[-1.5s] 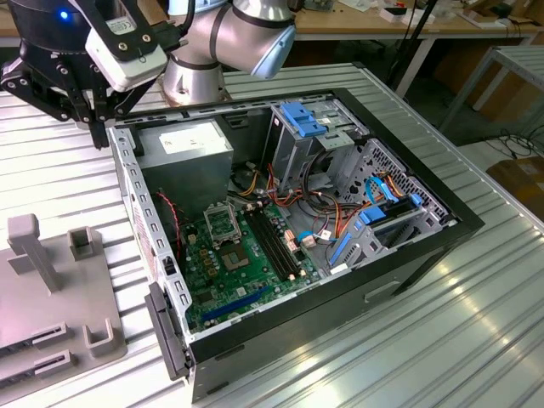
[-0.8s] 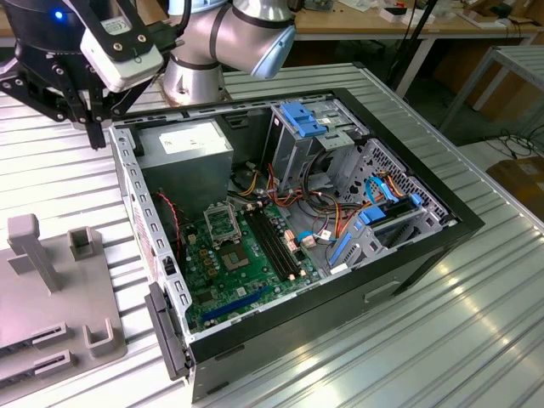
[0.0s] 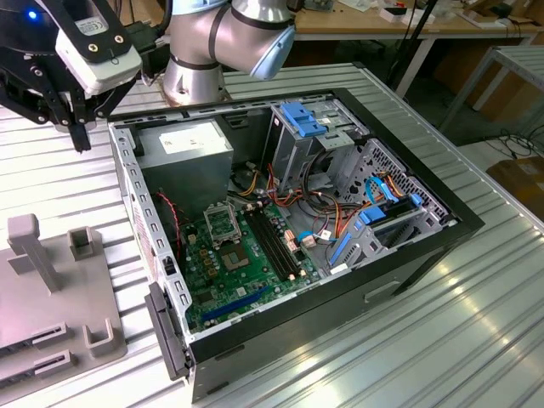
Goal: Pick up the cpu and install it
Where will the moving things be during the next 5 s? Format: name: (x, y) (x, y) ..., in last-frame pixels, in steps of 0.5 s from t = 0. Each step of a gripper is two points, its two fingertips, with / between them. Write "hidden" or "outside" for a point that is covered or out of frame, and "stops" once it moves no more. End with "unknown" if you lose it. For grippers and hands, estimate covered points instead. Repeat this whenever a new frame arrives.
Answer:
gripper: (83, 145)/(82, 145) (79, 145)/(79, 145) (74, 146)/(74, 146) (69, 147)/(68, 147) (64, 148)/(63, 148) (56, 149)/(56, 149) (51, 150)/(51, 150) (46, 151)/(46, 151) (40, 152)/(40, 152) (35, 152)/(35, 153) (30, 155)/(29, 155)

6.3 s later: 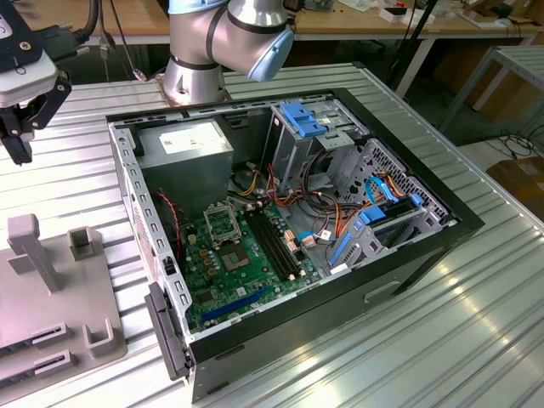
gripper: (24, 157)/(23, 157) (22, 157)/(21, 157) (19, 157)/(18, 158) (16, 158)/(16, 158) (13, 158)/(12, 158) (7, 159)/(6, 159) (2, 160)/(1, 160) outside outside outside outside

